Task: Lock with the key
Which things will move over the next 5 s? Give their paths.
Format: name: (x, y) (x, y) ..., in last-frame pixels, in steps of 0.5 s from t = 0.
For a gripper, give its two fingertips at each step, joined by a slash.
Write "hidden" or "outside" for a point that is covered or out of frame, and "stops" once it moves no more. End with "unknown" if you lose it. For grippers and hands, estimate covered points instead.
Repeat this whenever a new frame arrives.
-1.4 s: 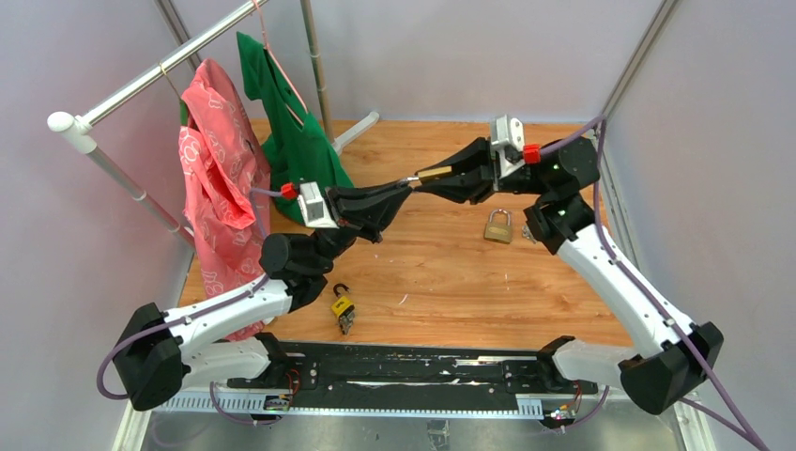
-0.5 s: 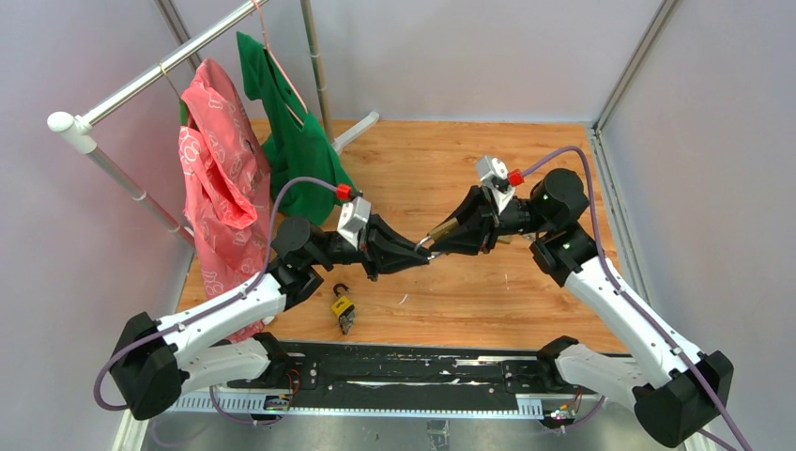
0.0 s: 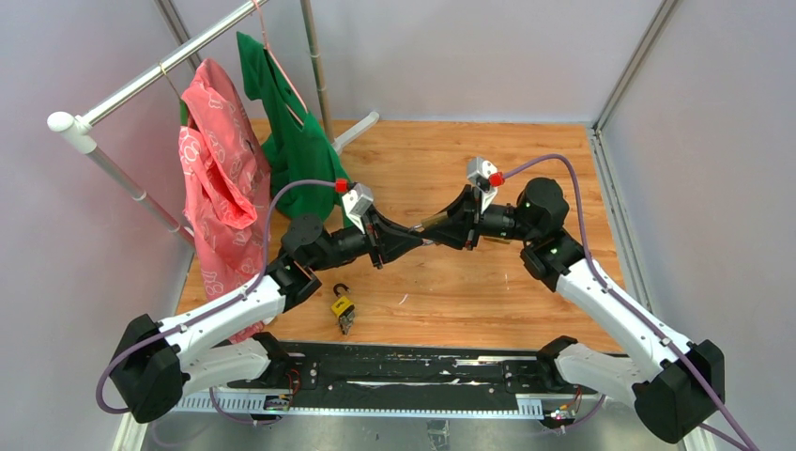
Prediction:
brass padlock: (429, 227) (428, 228) (427, 228) (425, 229) (429, 245) (432, 261) (431, 263) (429, 264) (405, 253) (392, 247) (389, 246)
silver keys: hidden hidden hidden hidden hidden (459, 258) (459, 261) (462, 266) (470, 249) (470, 260) (473, 276)
robot's left gripper: (422, 237)/(424, 240) (418, 237)/(423, 252) (418, 243)/(420, 250) (418, 241)/(419, 242) (417, 253)/(418, 255) (416, 265)/(416, 267) (416, 267)/(416, 269) (415, 269)/(415, 271) (389, 257)/(390, 259) (374, 257)/(375, 258) (374, 255)/(375, 256)
robot's right gripper: (419, 230)/(420, 224) (418, 229)/(419, 224) (418, 234)/(418, 228) (416, 233)/(416, 227) (428, 240)/(432, 210) (460, 269)/(461, 244) (456, 263)/(458, 243) (454, 258)/(454, 258) (483, 239)/(483, 239) (471, 266)/(471, 266) (474, 279)/(474, 279)

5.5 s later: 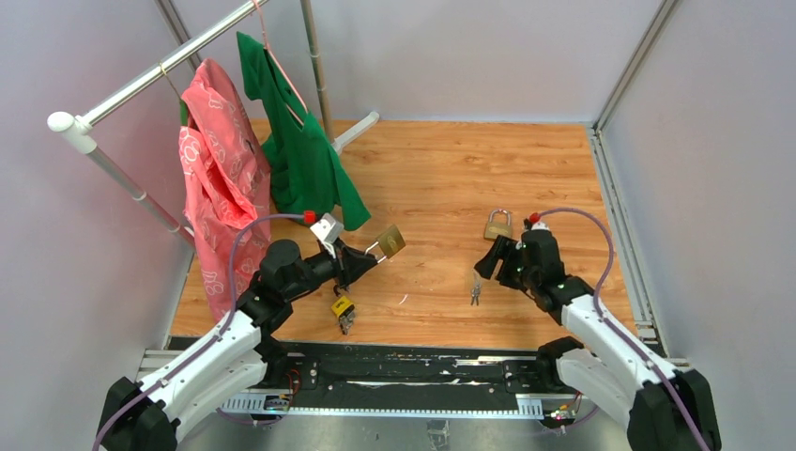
brass padlock: (386, 244) (398, 272) (404, 273) (433, 264) (449, 281) stops
yellow padlock: (342, 301) (342, 301) (342, 301) (342, 301) (342, 301) hidden hidden hidden hidden hidden (386, 227)
robot's left gripper: (375, 257)/(376, 258) (385, 277)/(385, 279) (385, 279)/(385, 281) (344, 224)/(372, 242) (357, 236)/(372, 272) (349, 301)/(322, 331) (357, 293)/(333, 318) (350, 300)/(337, 313) (380, 229)/(381, 249) (385, 223)/(388, 242) (384, 216)/(388, 248)
robot's right gripper: (478, 265)/(500, 272) (399, 274)/(398, 238) (404, 274)/(404, 272) (449, 273)/(451, 272) (449, 282)/(453, 285) (443, 262)/(465, 267) (447, 264)/(469, 264) (447, 267)/(469, 265) (405, 247)/(425, 238) (380, 236)/(398, 228) (380, 236)/(387, 233)

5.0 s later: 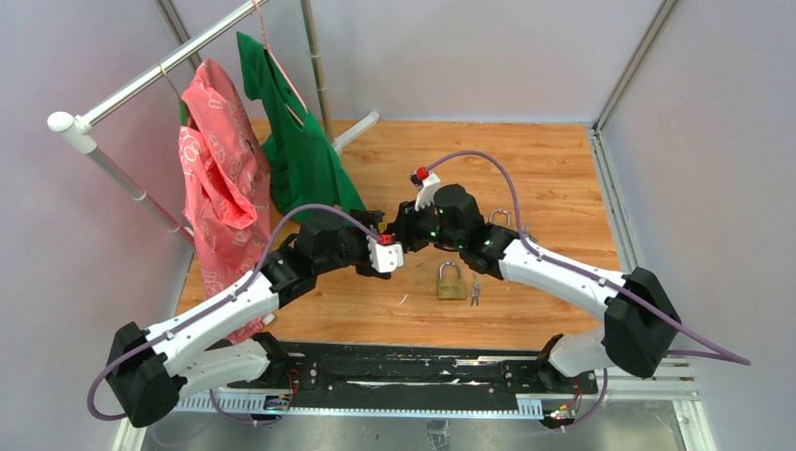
yellow padlock: (386, 227) (395, 231) (404, 235) (402, 232) (402, 236) (404, 243) (406, 250) (407, 243) (409, 237) (412, 241) (414, 246)
robot's left gripper: (383, 214)/(389, 250) (386, 233)/(391, 275) (371, 223)/(371, 259) (385, 225)/(383, 235) (388, 212)/(388, 218) (387, 234)/(387, 235) (394, 250)/(395, 252) (396, 245)/(397, 248) (399, 242)/(399, 244) (401, 248)/(402, 250) (402, 251)/(402, 253)
robot's right gripper: (381, 236)/(388, 233) (416, 257)/(417, 246) (415, 247)/(418, 239) (408, 241)/(411, 234) (406, 242)/(409, 235) (407, 248)/(410, 240) (412, 248)/(413, 237) (413, 241)/(412, 229) (413, 241)/(412, 229) (416, 252)/(413, 223) (415, 256)/(411, 233)

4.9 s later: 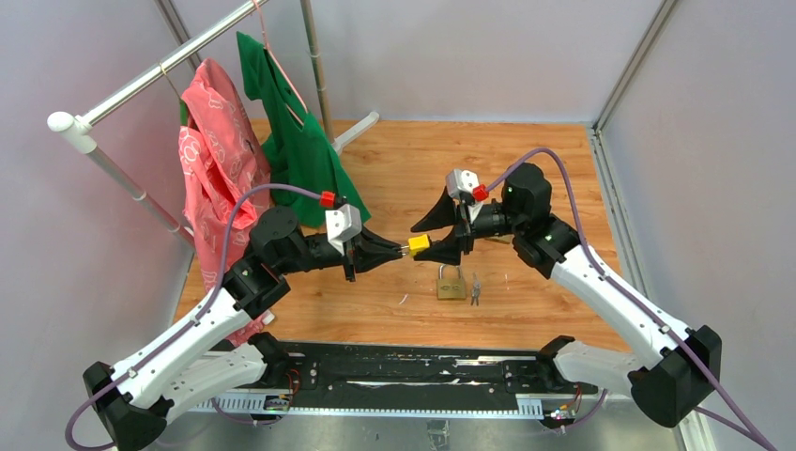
yellow padlock: (414, 247) (413, 245) (415, 236) (400, 252) (401, 254) (401, 252) (400, 245) (396, 239) (394, 229) (393, 216) (392, 201)
robot's left gripper: (401, 250)/(402, 252) (401, 250)/(402, 252) (375, 234)/(388, 270) (359, 253)/(369, 283) (374, 244)/(379, 279) (382, 245)/(384, 260) (387, 254)/(388, 255) (384, 246)/(384, 248) (382, 239)/(382, 241) (385, 227)/(385, 229) (384, 214)/(385, 215)
robot's right gripper: (414, 255)/(411, 231) (414, 249)/(413, 239) (420, 240)/(421, 231) (405, 254)/(404, 244) (406, 259)/(405, 248) (403, 256)/(402, 246) (403, 253)/(402, 242) (395, 243)/(394, 233) (389, 235)/(389, 225) (391, 227)/(392, 216) (384, 204)/(386, 192)

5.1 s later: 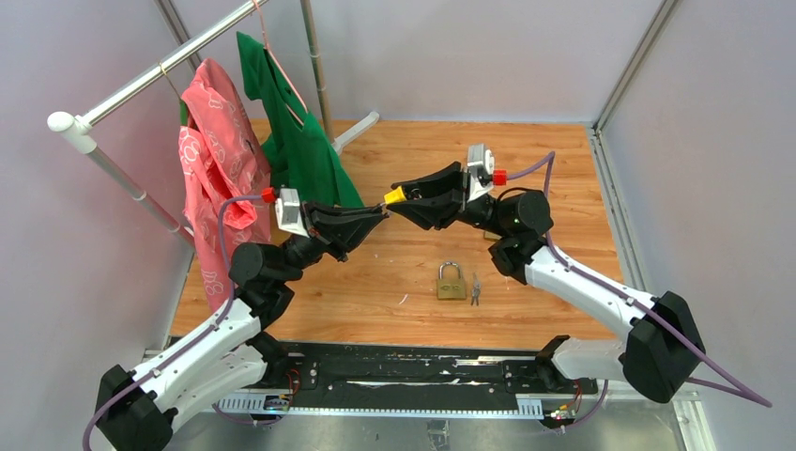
yellow padlock: (392, 199) (395, 188) (397, 183) (401, 204) (405, 225) (409, 246) (410, 250) stops
black-headed keys: (414, 192) (418, 183) (422, 181) (424, 200) (427, 220) (430, 241) (431, 246) (432, 249) hidden hidden hidden
robot's left gripper: (384, 213)/(385, 214) (387, 205)/(388, 207) (387, 201)/(388, 202) (381, 195)/(381, 196) (392, 231)/(392, 233) (396, 253)/(396, 254) (396, 256)/(396, 257) (396, 257)/(396, 259) (396, 259)/(396, 261) (390, 241)/(393, 269) (393, 247)/(396, 267)
robot's right gripper: (384, 204)/(386, 191) (385, 193)/(388, 180) (386, 188)/(389, 175) (374, 183)/(381, 168) (389, 225)/(393, 208) (395, 256)/(397, 234) (403, 273)/(403, 237) (408, 265)/(409, 243) (409, 262)/(410, 251) stops

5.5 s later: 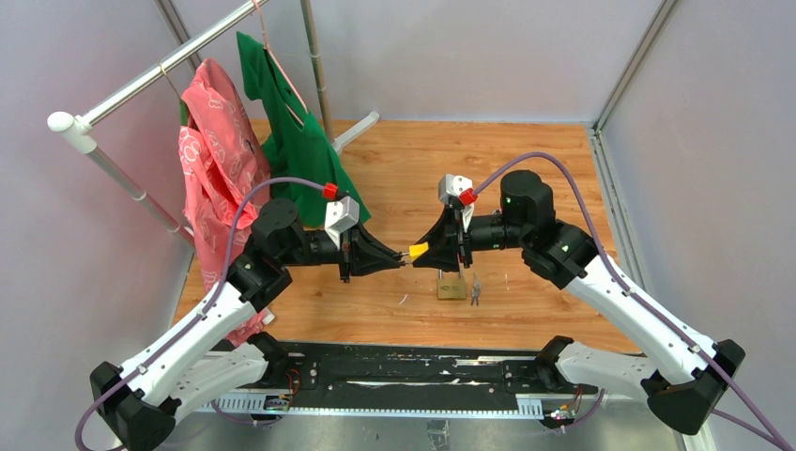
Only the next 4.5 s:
yellow padlock: (413, 253) (413, 253) (414, 253) (412, 251) (410, 241) (410, 234) (413, 256) (412, 261) (410, 262) (403, 255)
black-headed keys: hidden hidden hidden hidden (430, 237) (430, 232) (432, 259) (433, 262) (435, 261) (448, 254)
robot's left gripper: (400, 260)/(400, 261) (400, 259)/(400, 261) (400, 259)/(400, 261) (401, 261)/(401, 262) (404, 248)/(404, 249) (404, 232)/(405, 234) (402, 256)/(402, 258) (402, 259)/(402, 261) (401, 261)/(402, 263) (383, 249)/(384, 251)
robot's right gripper: (413, 260)/(413, 249) (422, 270)/(424, 239) (419, 260)/(419, 249) (414, 258)/(414, 248) (404, 248)/(405, 238) (401, 234)/(404, 223) (431, 275)/(431, 238) (430, 269)/(431, 256) (427, 264)/(428, 256) (461, 249)/(461, 249)

